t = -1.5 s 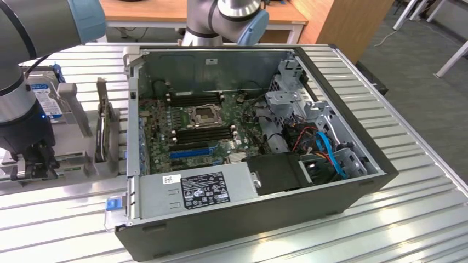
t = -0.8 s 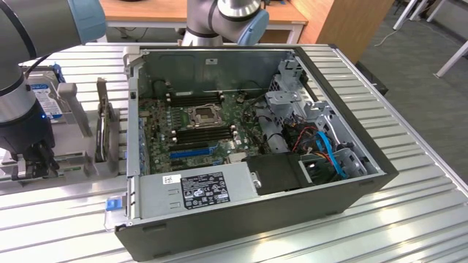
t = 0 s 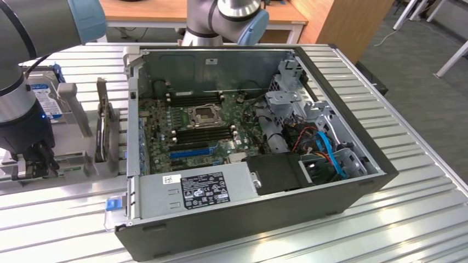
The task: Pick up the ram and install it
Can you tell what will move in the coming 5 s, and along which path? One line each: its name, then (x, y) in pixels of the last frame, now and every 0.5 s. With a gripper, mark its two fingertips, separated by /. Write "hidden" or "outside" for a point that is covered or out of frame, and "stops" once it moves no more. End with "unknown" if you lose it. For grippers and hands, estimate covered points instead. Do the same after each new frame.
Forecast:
black robot gripper: (43, 174)/(44, 172) (43, 174)/(44, 172) (43, 174)/(44, 172) (43, 174)/(44, 172) (43, 174)/(44, 172) (43, 174)/(44, 172) (43, 173)/(44, 171) (42, 172)/(43, 170) (40, 170)/(41, 168) (38, 168)/(39, 166) (36, 166)/(37, 164)

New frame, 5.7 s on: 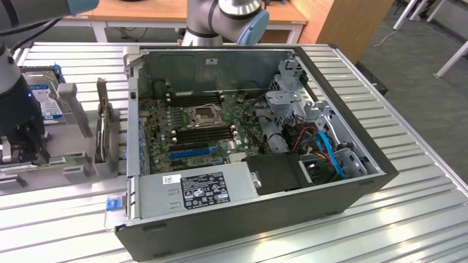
green RAM stick: (31, 165) (28, 162) (26, 159) (24, 156) (22, 153) (20, 149) (17, 146) (15, 143) (13, 140) (11, 138) (9, 135)
black robot gripper: (32, 162)/(34, 160) (30, 159)/(31, 157) (27, 156)/(29, 153) (25, 153)/(27, 151) (24, 150)/(25, 148) (22, 147)/(24, 144) (20, 143)/(22, 141) (19, 140)/(20, 138) (17, 137)/(18, 135) (15, 135)/(16, 132) (13, 132)/(15, 130)

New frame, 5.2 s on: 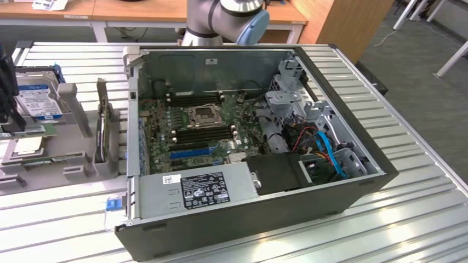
green RAM stick: (9, 134) (7, 130) (6, 127) (4, 124) (3, 121) (2, 118) (2, 114) (1, 110) (1, 107) (1, 103) (1, 99)
black robot gripper: (12, 131)/(14, 129) (11, 128)/(12, 125) (9, 124)/(10, 122) (7, 121)/(8, 119) (5, 118)/(7, 115) (3, 114)/(4, 112) (1, 111)/(3, 109) (0, 107)/(1, 105) (0, 103)/(0, 101) (0, 101)/(0, 99) outside

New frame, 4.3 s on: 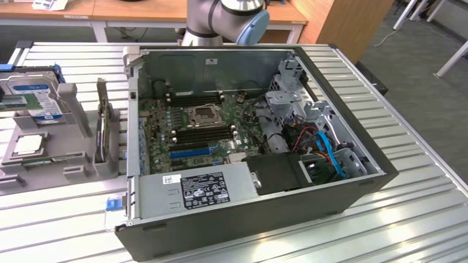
green RAM stick: (1, 104) (1, 101) (1, 99) (1, 99) (2, 98) (2, 98) (4, 98) (9, 98) (15, 97) (20, 97) (27, 97)
black robot gripper: (0, 101)/(0, 99) outside outside outside outside outside (10, 96)/(12, 93) (18, 95)/(19, 92) (25, 95)/(26, 92) (32, 94)/(34, 91) (40, 94)/(41, 91)

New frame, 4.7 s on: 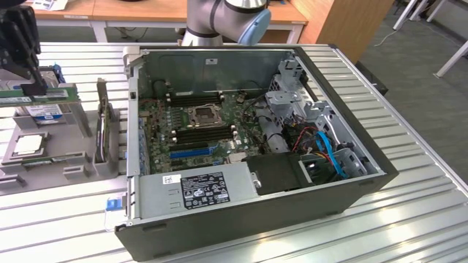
green RAM stick: (22, 97) (30, 97) (38, 96) (46, 96) (53, 96) (61, 95) (69, 95) (76, 95) (84, 94) (92, 94) (99, 94)
black robot gripper: (35, 94)/(37, 91) (43, 94)/(45, 91) (52, 94)/(53, 91) (60, 93)/(61, 90) (68, 93)/(69, 90) (76, 93)/(77, 90) (84, 92)/(85, 89) (92, 92)/(92, 89) (99, 92)/(100, 89) (107, 91)/(108, 88) (115, 91)/(116, 88)

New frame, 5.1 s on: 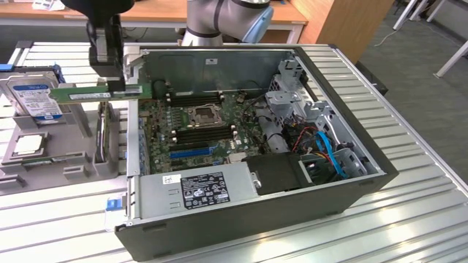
green RAM stick: (101, 94) (109, 93) (117, 92) (125, 92) (133, 91) (141, 91) (149, 90) (156, 90) (164, 90) (172, 89) (179, 89)
black robot gripper: (117, 91)/(118, 88) (125, 90)/(125, 87) (132, 90)/(133, 87) (140, 89)/(141, 87) (148, 89)/(149, 86) (156, 89)/(156, 86) (164, 88)/(164, 85) (172, 88)/(172, 85) (179, 87)/(179, 84) (187, 87)/(187, 84) (195, 87)/(195, 84)

